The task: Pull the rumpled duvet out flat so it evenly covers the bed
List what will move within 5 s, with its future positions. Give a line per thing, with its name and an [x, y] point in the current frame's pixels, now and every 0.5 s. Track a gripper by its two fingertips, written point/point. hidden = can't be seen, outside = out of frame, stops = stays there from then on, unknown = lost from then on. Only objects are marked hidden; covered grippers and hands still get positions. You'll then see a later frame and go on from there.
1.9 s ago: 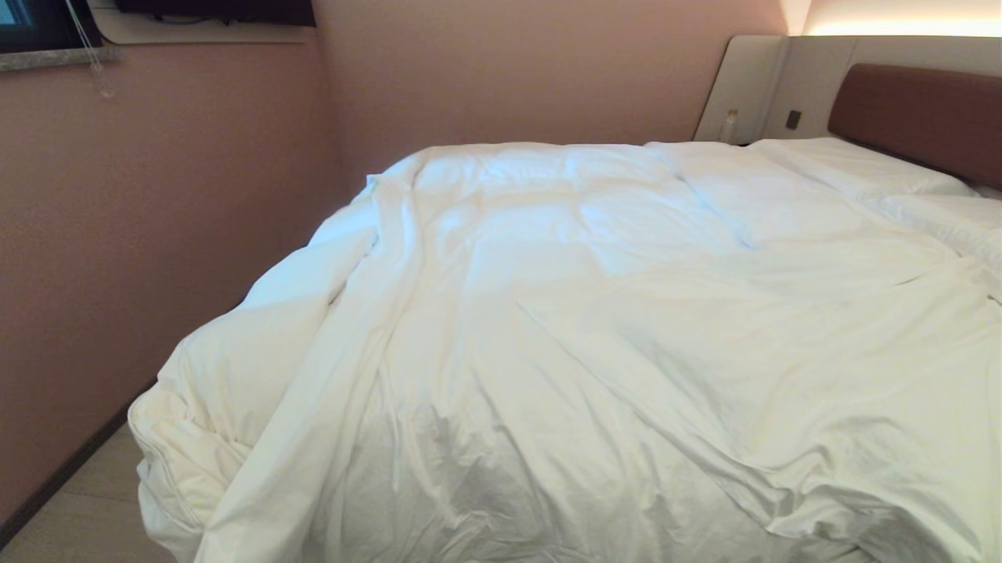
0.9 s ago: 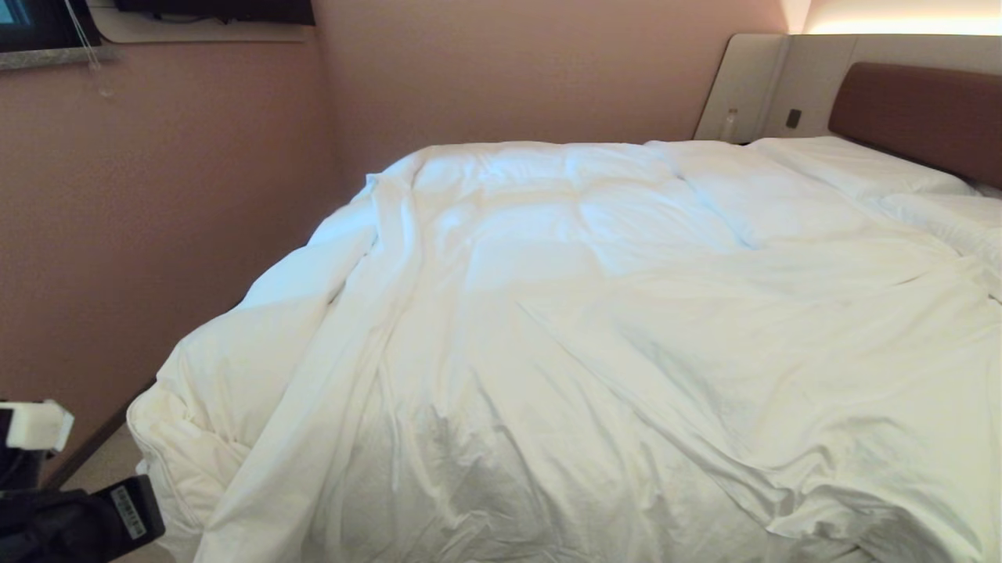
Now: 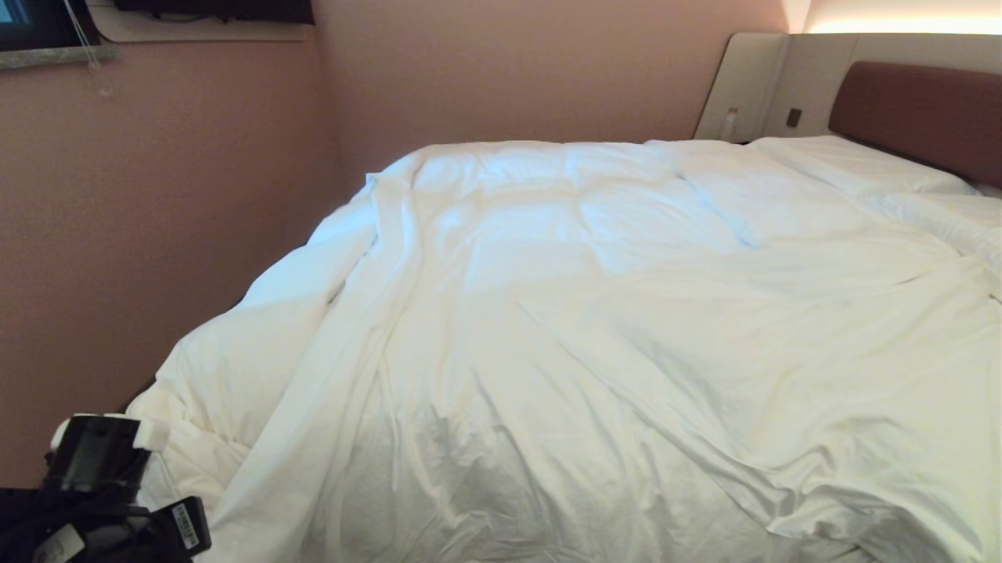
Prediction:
white duvet: [576, 369] [576, 369] [576, 369] [576, 369] [576, 369] [576, 369] [576, 369] [576, 369] [576, 369] [571, 370] [552, 373]
robot's left gripper: [166, 546]/[202, 529] [151, 556]/[226, 518] [160, 559]/[243, 517] [159, 561]/[248, 518] outside/[258, 520] outside/[264, 527] outside/[268, 536] outside/[257, 547] outside/[228, 561] [154, 548]/[159, 546] outside

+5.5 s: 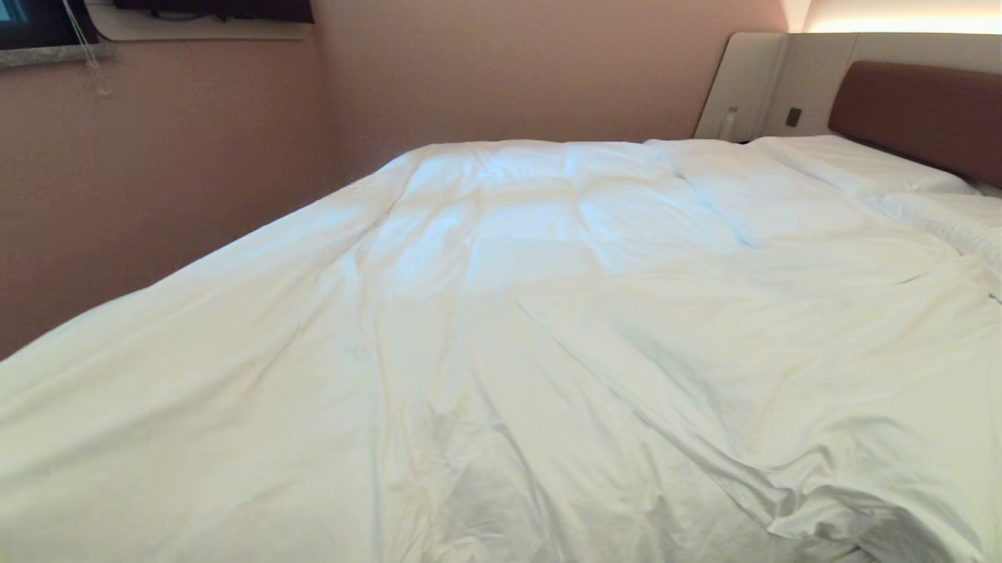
white duvet: [528, 375] [516, 370] [521, 372] [530, 375] [562, 370] stops

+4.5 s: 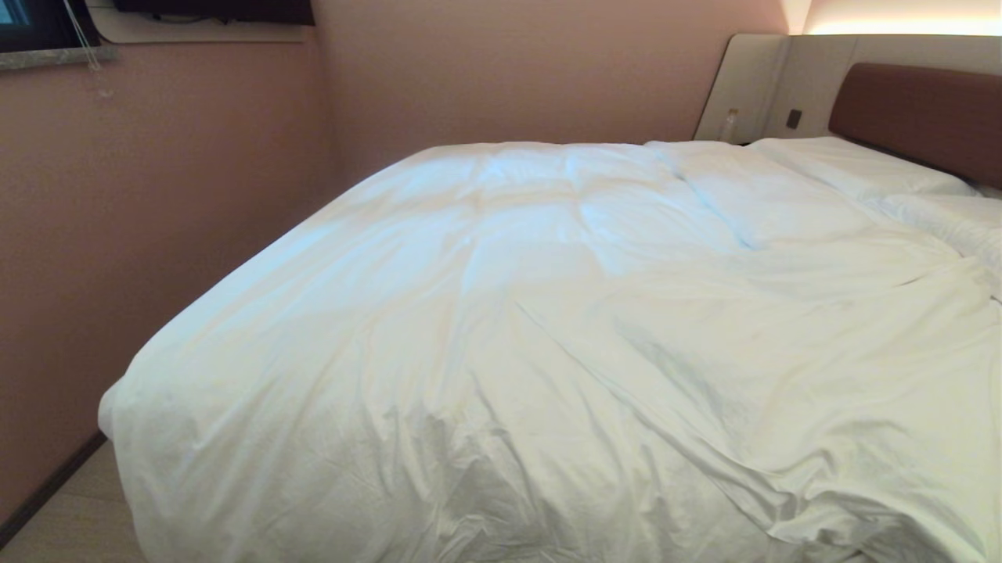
white duvet: [567, 369] [567, 369] [567, 369] [567, 369] [567, 369] [564, 369] [552, 370] [510, 371] [485, 371] stops

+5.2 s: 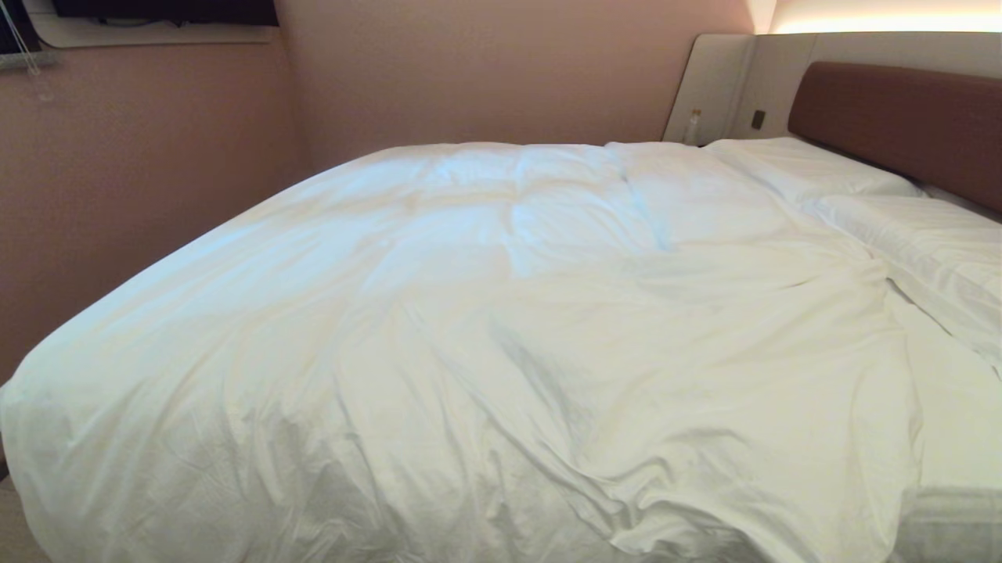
robot's left gripper: outside outside outside [101, 349]/[162, 285] [327, 273]/[356, 206] [392, 303]/[418, 246] [398, 327]/[426, 275] [404, 334]/[432, 283] [430, 332]/[459, 282] [441, 340]/[470, 293] [462, 334]/[485, 283]
robot's right gripper: outside outside outside [932, 526]/[932, 526] [750, 429]/[751, 429] [682, 377]/[682, 377] [678, 363]/[678, 363] [677, 357]/[678, 357] [681, 353]/[681, 353] [686, 345]/[686, 345] [691, 340]/[691, 339]

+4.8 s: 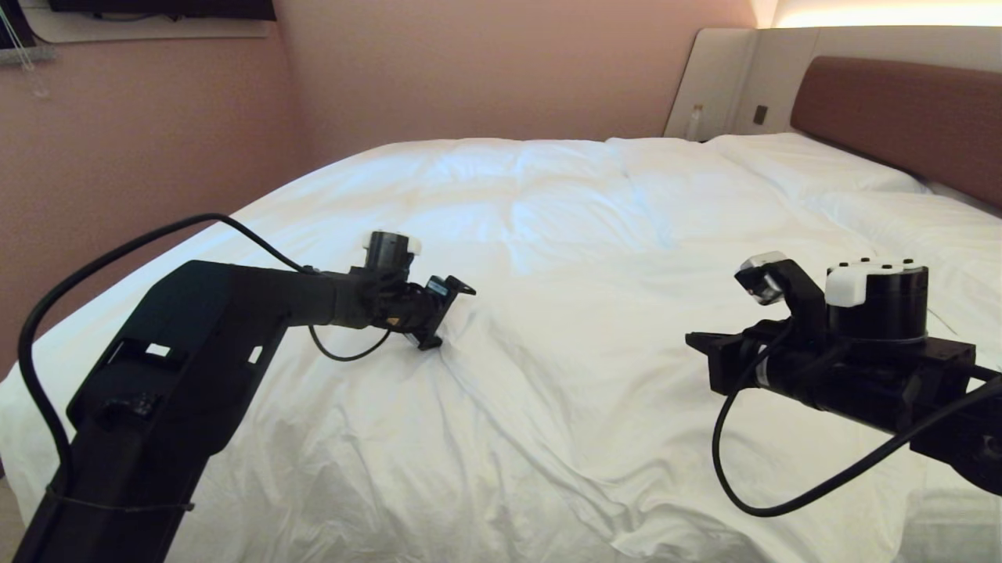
robot's left gripper: [450, 338]/[477, 289] [467, 328]/[487, 275] [475, 320]/[487, 286] [483, 302]/[484, 301] [490, 255]/[491, 253] [489, 216]/[489, 215] [497, 190]/[498, 188] [496, 166]/[496, 163] [498, 139]/[499, 136] [497, 128]/[498, 126] [500, 112]/[501, 109]
robot's right gripper: [689, 342]/[689, 342] [694, 335]/[694, 335] [698, 329]/[698, 329] [694, 331]/[695, 331] [664, 359]/[665, 359] [628, 407]/[645, 396] [605, 467]/[651, 422] [584, 495]/[638, 436] [558, 491]/[617, 431] [564, 465]/[629, 409] [548, 470]/[620, 403]

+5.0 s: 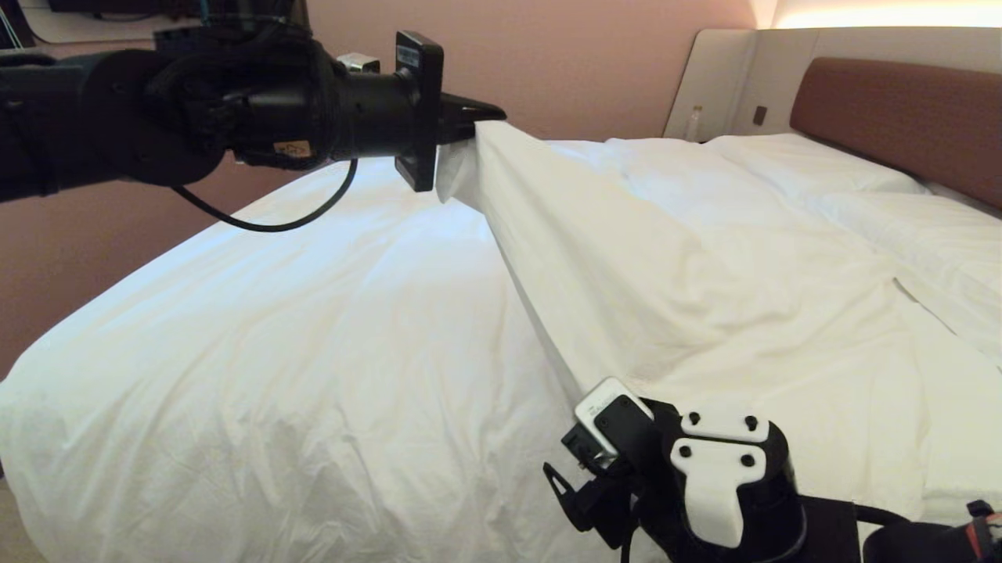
robot's left gripper: [500, 112]/[501, 109] [500, 79]/[501, 75] [505, 104]/[505, 100] [509, 89]/[510, 85] [509, 63]/[509, 59] [509, 67]/[510, 63] [512, 65]/[512, 61] [513, 64]/[513, 59] [512, 72]/[513, 68] [516, 112]/[516, 109] [518, 158]/[519, 155]
robot's right gripper: [548, 470]/[620, 403] [545, 463]/[615, 403] [561, 415]/[639, 363] [575, 394]/[654, 339] [563, 400]/[637, 345] [564, 408]/[638, 354] [568, 408]/[642, 355] [589, 393]/[632, 364] [620, 369]/[621, 368] [645, 357]/[646, 356] [654, 344]/[655, 344]

